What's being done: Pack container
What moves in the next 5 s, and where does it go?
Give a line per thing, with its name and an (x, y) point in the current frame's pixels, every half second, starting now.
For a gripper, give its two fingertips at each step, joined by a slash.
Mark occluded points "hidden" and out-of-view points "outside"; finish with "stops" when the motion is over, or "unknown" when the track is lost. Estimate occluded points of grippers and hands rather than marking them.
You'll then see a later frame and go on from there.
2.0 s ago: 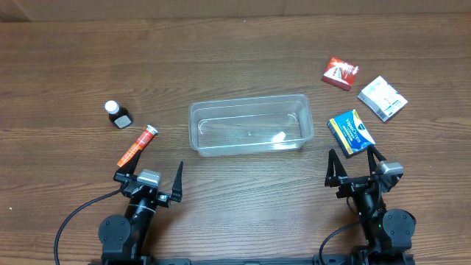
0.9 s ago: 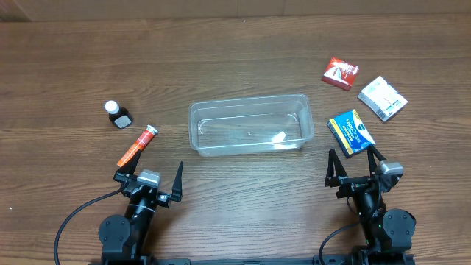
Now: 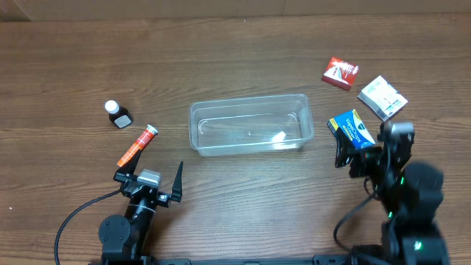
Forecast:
blue and yellow VapoDrops box: (351, 132) (351, 132) (351, 132) (350, 133) (350, 134) (348, 135) (352, 115) (316, 98) (290, 104) (292, 114) (293, 118)
robot's right gripper: (337, 135)/(379, 128) (332, 126)/(366, 115) (335, 134)/(367, 122) (334, 143)/(364, 133) (334, 140)/(363, 140) (331, 143)/(359, 142) (338, 138)/(361, 137) (305, 104)/(324, 102) (273, 118)/(296, 113) (281, 127)/(305, 122) (280, 127)/(306, 121)

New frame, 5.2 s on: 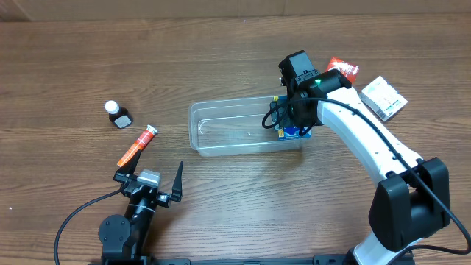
blue and yellow VapoDrops box: (293, 118) (292, 120) (286, 124) (283, 126) stops
white box: (383, 98) (383, 98) (383, 98) (383, 98) (383, 98) (383, 99) (383, 102) (380, 105) (381, 109) (327, 97) (294, 115)
robot's right gripper: (279, 127)/(307, 121) (278, 126)/(306, 119) (277, 127)/(305, 120) (319, 95)/(356, 93) (369, 92)/(403, 81) (367, 103)/(398, 93) (361, 112)/(392, 106) (361, 105)/(391, 110) (368, 111)/(392, 113) (315, 101)/(338, 99) (277, 123)/(303, 116)

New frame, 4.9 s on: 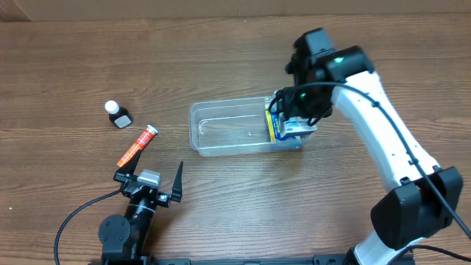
white box: (294, 114) (292, 118) (287, 120) stops
small red box: hidden (340, 74) (340, 74) (340, 74) (340, 74) (340, 74) (343, 72) (354, 68) (367, 64) (371, 62) (375, 64)
robot's right gripper: (281, 122)/(306, 116) (281, 123)/(306, 116) (282, 123)/(305, 117) (289, 130)/(293, 129) (279, 122)/(302, 116) (333, 56)/(365, 49) (324, 87)/(348, 68) (333, 78)/(355, 55) (354, 70)/(384, 57) (356, 62)/(385, 66) (358, 60)/(390, 60)

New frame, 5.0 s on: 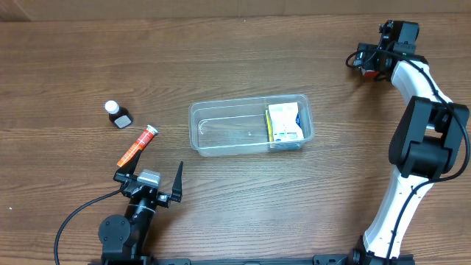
small red box: (375, 64) (377, 70) (378, 82) (379, 93) (378, 96) (377, 95) (375, 94) (372, 93) (372, 94) (373, 93) (369, 79)
robot's right gripper: (359, 60)/(390, 61) (361, 61)/(394, 53) (375, 71)/(407, 65) (366, 84)/(396, 94) (359, 85)/(390, 101) (364, 86)/(382, 112) (367, 83)/(382, 110) (366, 81)/(383, 108) (364, 85)/(382, 110) (360, 95)/(382, 107) (357, 78)/(382, 87)

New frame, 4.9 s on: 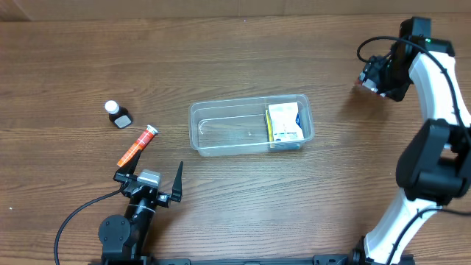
small red box: (375, 80) (326, 71) hidden hidden hidden hidden (252, 132) stops
robot's left gripper: (141, 151)/(180, 163) (141, 151)/(180, 163) (141, 151)/(180, 163) (141, 151)/(180, 163) (141, 151)/(180, 163) (141, 151)/(180, 163) (141, 151)/(180, 163) (141, 151)/(180, 163) (138, 151)/(177, 161) (130, 145)/(168, 152) (121, 136)/(154, 136)
robot's right gripper: (360, 84)/(384, 94) (318, 77)/(346, 79) (268, 115)/(298, 110) (254, 126)/(282, 123) (248, 122)/(274, 118) (244, 122)/(271, 116) (235, 136)/(255, 130) (352, 82)/(395, 93) (394, 92)/(436, 113) stops

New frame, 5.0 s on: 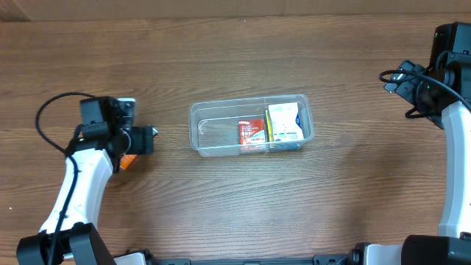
orange tube with white cap: (138, 148) (138, 148) (139, 145) (146, 139) (161, 123) (176, 107) hidden hidden hidden hidden (241, 110)
robot's left gripper: (121, 136)/(154, 136) (136, 142)/(142, 141) (136, 138)/(143, 137) (131, 147)/(143, 145) (138, 143)/(142, 142) (180, 110)/(185, 112) (199, 87)/(202, 92) (240, 97)/(242, 103) (243, 98)/(245, 104) (247, 108)/(248, 113) (243, 104)/(244, 109)

